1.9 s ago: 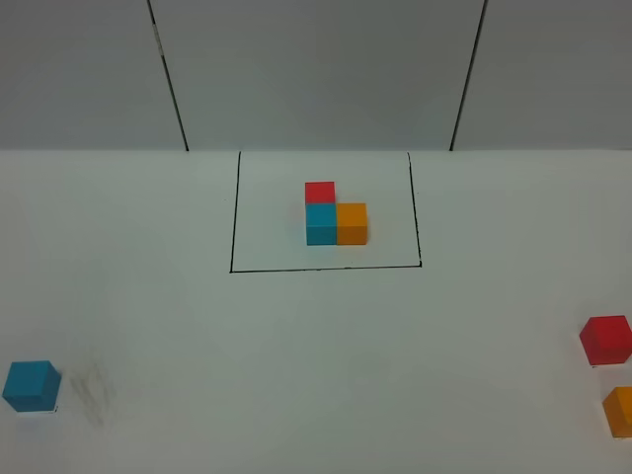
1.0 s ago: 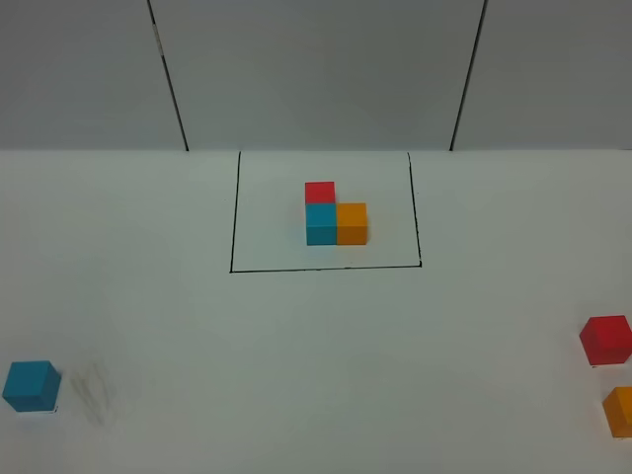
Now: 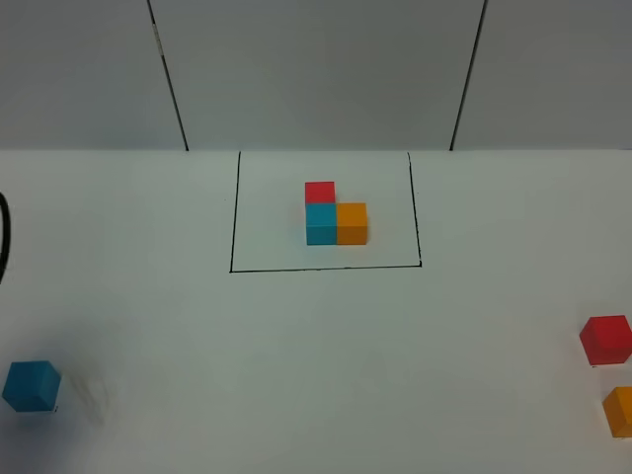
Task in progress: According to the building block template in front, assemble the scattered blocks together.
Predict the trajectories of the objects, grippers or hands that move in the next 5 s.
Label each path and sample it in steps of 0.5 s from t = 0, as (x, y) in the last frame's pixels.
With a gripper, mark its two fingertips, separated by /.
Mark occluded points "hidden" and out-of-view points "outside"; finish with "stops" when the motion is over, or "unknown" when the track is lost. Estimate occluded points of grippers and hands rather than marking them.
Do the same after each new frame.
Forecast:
blue cube: (32, 386) (32, 386) (32, 386) (32, 386) (27, 388) (29, 354) (197, 293) (282, 341) (290, 369) (289, 379) (289, 379)
left gripper: outside outside (40, 376)/(0, 376) (52, 390)/(0, 390) (52, 393)/(0, 392) (46, 364)/(15, 342) (197, 313)/(194, 276) (280, 364)/(284, 323) (292, 390)/(293, 350) (294, 398)/(294, 358) (294, 402)/(294, 354)

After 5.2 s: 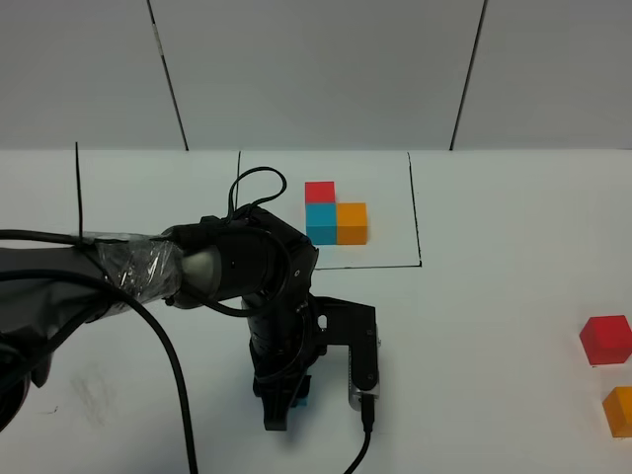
left gripper: (294, 404)/(294, 351) (278, 357)/(290, 298) (30, 91)/(15, 47) outside outside outside outside outside outside outside outside

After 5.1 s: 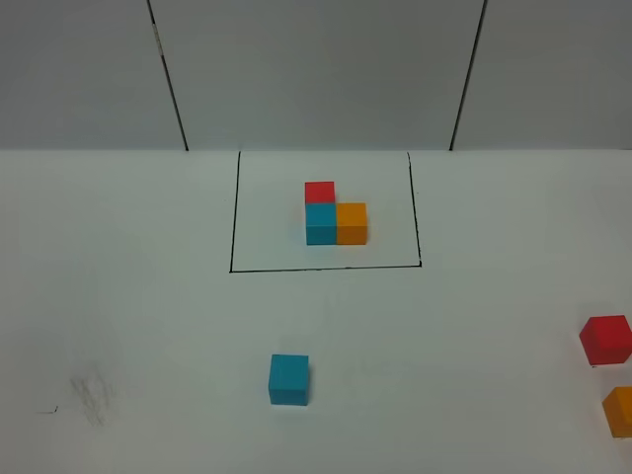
orange cube: (629, 412) (629, 412) (629, 412) (629, 412) (626, 411) (623, 410) (630, 402) (591, 358) (506, 351) (430, 362) (374, 365)
right gripper: outside outside (621, 379)/(630, 373) (614, 394)/(630, 388) (607, 408)/(630, 397) (601, 422)/(630, 406) (616, 417)/(630, 394) (585, 384)/(602, 344) (515, 379)/(521, 333) (434, 382)/(437, 342) (373, 380)/(378, 345)

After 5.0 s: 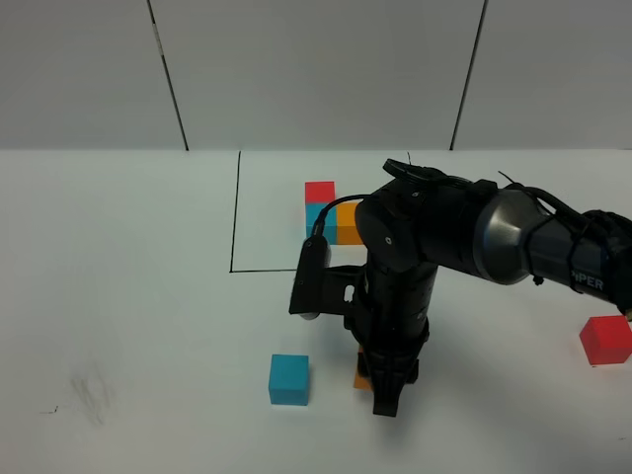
orange cube: (374, 365) (359, 369) (343, 373) (331, 376) (329, 375) (330, 378) (330, 375) (330, 378) (330, 381) stops
right gripper: (373, 380)/(378, 345) (359, 386)/(363, 349) (344, 392)/(347, 354) (332, 396)/(334, 357) (330, 393)/(333, 355) (330, 395)/(333, 357) (329, 391)/(331, 354) (327, 392)/(329, 355) (326, 399)/(329, 355) (325, 408)/(330, 353) (382, 371)/(411, 318)

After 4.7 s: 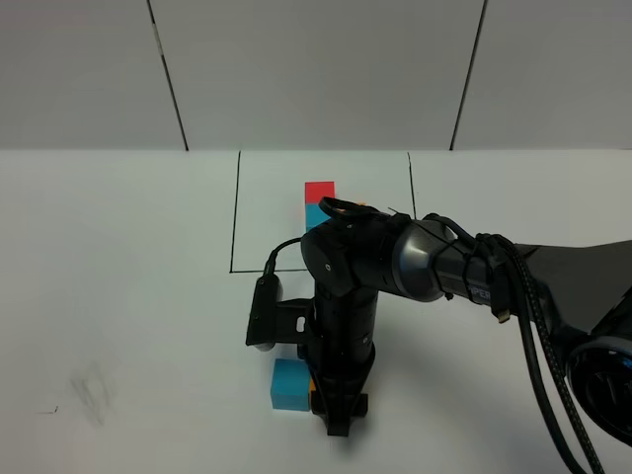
red cube: hidden hidden (607, 340) (607, 340) (607, 340) (607, 340) (607, 340) (601, 289) (485, 232) (351, 265) (324, 280)
right gripper: (324, 413)/(331, 353) (428, 338)/(474, 290) (513, 285)/(587, 250) (541, 306)/(607, 278) (568, 326)/(626, 307) (571, 349)/(630, 333) (581, 350)/(629, 337) (572, 293)/(625, 286) (454, 236)/(512, 231) (325, 269)/(377, 265) (299, 285)/(347, 284)

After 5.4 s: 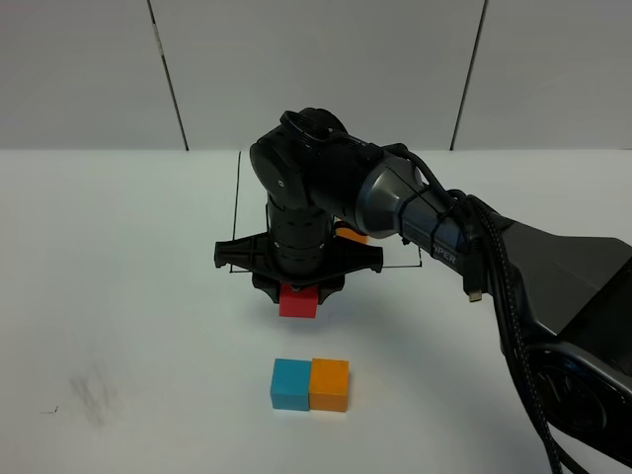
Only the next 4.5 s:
red cube: (299, 294) (292, 309) (299, 317) (301, 330) (301, 339) (297, 344) (293, 353) stops
right gripper: (276, 300)/(321, 300) (270, 315)/(312, 314) (278, 323)/(320, 322) (280, 337)/(322, 336) (280, 346)/(323, 345) (276, 352)/(319, 350) (272, 361)/(315, 358) stops

